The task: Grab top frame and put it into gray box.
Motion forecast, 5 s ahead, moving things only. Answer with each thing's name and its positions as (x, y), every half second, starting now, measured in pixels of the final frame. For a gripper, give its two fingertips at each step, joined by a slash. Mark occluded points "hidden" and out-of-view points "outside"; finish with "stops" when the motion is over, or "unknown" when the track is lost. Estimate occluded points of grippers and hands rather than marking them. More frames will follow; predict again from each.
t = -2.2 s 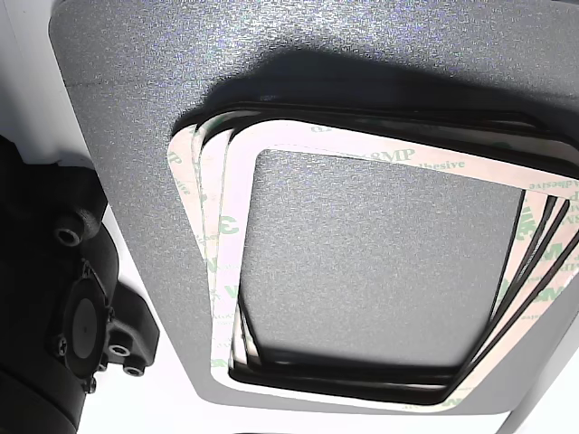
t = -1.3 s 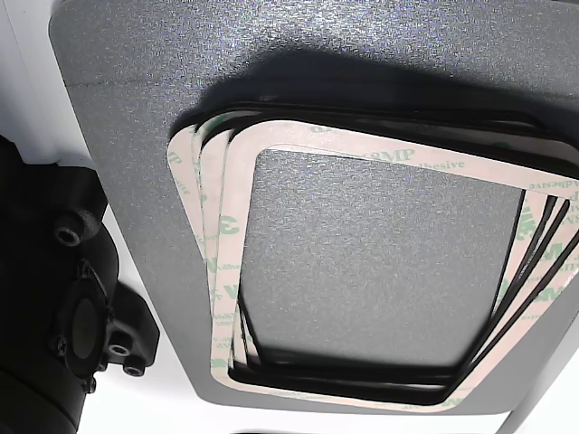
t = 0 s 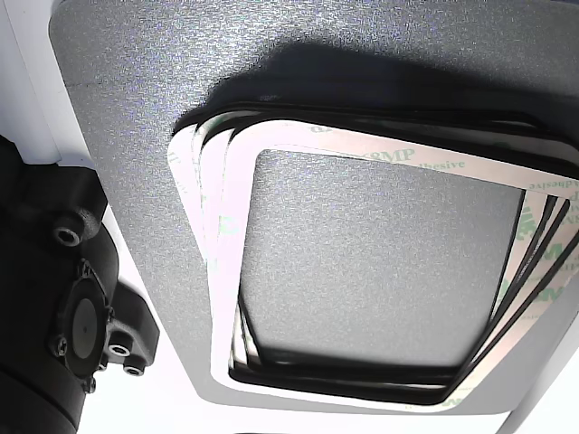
black robot gripper: outside outside outside (520, 337)/(577, 363) (532, 318)/(577, 343) (544, 300)/(577, 323) (546, 291)/(575, 309) (543, 291)/(570, 301) (539, 290)/(565, 292) outside outside

